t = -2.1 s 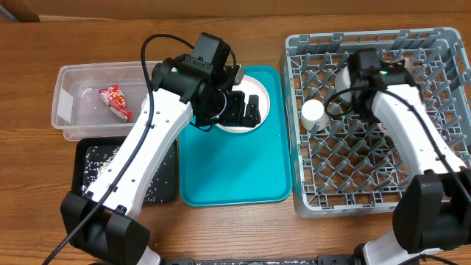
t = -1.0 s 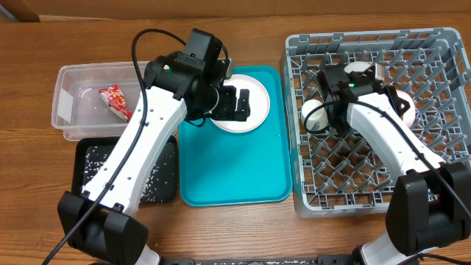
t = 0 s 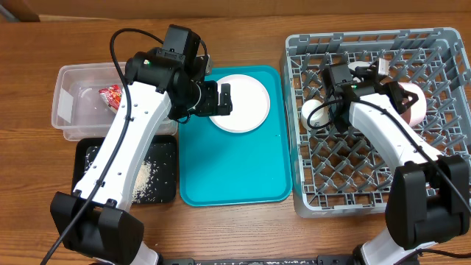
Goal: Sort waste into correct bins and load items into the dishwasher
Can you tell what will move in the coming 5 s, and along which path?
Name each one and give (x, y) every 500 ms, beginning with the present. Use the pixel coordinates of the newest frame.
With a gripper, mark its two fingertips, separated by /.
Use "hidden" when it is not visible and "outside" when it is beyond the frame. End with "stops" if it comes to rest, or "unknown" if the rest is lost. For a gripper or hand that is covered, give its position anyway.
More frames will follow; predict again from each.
pink bowl: (407, 105) (397, 111) (388, 114) (382, 116) hidden (361, 126) stops
robot's left gripper: (194, 111)/(231, 108) (193, 112)/(230, 108) (193, 112)/(230, 109) (192, 114)/(229, 111) (192, 115)/(229, 112) (191, 118)/(228, 115) stops
robot's right gripper: (417, 101)/(417, 101) (406, 107)/(406, 106) (380, 118)/(395, 107) (355, 126)/(376, 111) (349, 113)/(380, 103) (375, 99)/(390, 100) (374, 116)/(374, 116) (356, 111)/(358, 112) (352, 105)/(358, 108) (358, 111)/(368, 117) (351, 114)/(363, 121)

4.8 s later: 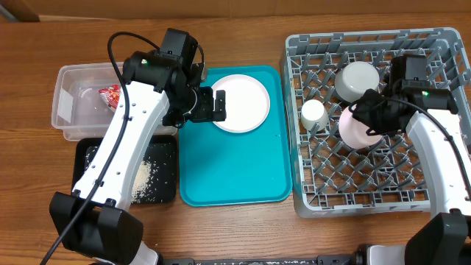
robot's left gripper: (187, 120)/(224, 116) (187, 120)/(224, 116) (187, 120)/(224, 116) (187, 120)/(224, 116) (185, 121)/(223, 118) (185, 119)/(223, 116) (185, 120)/(223, 116) (173, 110)/(209, 101) (123, 111)/(150, 86) stops
robot's right gripper: (355, 113)/(366, 120) (349, 114)/(362, 123) (349, 115)/(362, 123) (345, 101)/(358, 110) (340, 83)/(353, 91) (342, 105)/(350, 110) (342, 122)/(352, 127) (326, 97)/(336, 102) (234, 103)/(247, 101) (198, 113)/(212, 104) (199, 123)/(215, 110)

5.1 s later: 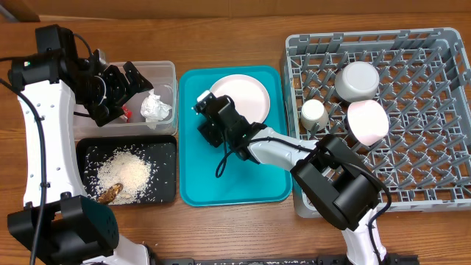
pale pink plate: (238, 103) (238, 104) (238, 106) (238, 107) (238, 107) (238, 107) (238, 106) (238, 106) (241, 106) (247, 108) (265, 87)
robot's right gripper: (203, 126)/(217, 113) (210, 143)/(226, 128) (217, 151)/(234, 138) (194, 149)/(219, 127) (208, 126)/(215, 121) (211, 119)/(218, 115) (211, 129)/(221, 123) (214, 135)/(224, 128) (220, 133)/(225, 129) (224, 128)/(224, 128) (220, 111)/(220, 111)

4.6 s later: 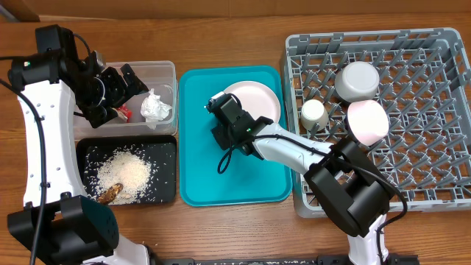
pale pink plate: (249, 108) (269, 81) (287, 60) (298, 61) (309, 61) (317, 62) stops
robot's right gripper: (224, 128)/(224, 128) (219, 102)/(219, 102) (292, 52)/(292, 52) (342, 56)/(342, 56) (342, 58)/(343, 60) (344, 55)/(347, 60) (347, 44)/(357, 50) (383, 61)/(416, 78) (394, 66)/(431, 82) (394, 66)/(431, 82) (408, 59)/(448, 77)

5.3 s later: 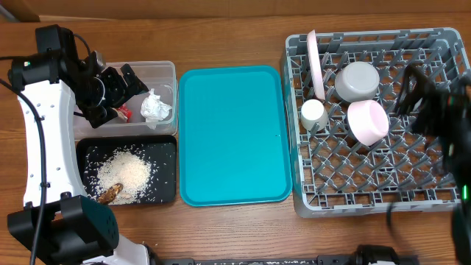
robot's left gripper: (118, 114)/(146, 89) (117, 114)/(146, 89) (117, 114)/(146, 89) (117, 114)/(146, 89) (117, 114)/(146, 89) (117, 114)/(146, 89) (117, 114)/(146, 89) (117, 114)/(146, 89) (117, 114)/(146, 89) (117, 108)/(149, 86) (124, 127)/(168, 117)
robot's right gripper: (406, 71)/(458, 80) (421, 169)/outside (367, 150)/(416, 140) (337, 145)/(374, 139) (335, 148)/(368, 145) (329, 152)/(365, 148) (324, 156)/(363, 146) stops

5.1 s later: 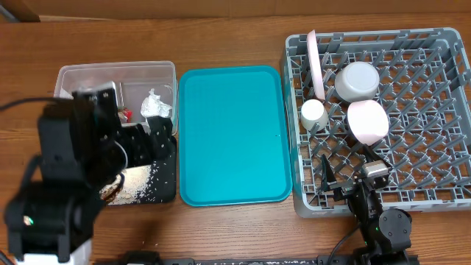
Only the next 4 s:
robot's left gripper: (124, 131)/(167, 122) (130, 127)/(169, 125) (132, 147)/(168, 146) (129, 158)/(165, 154) (124, 157)/(164, 156) stops

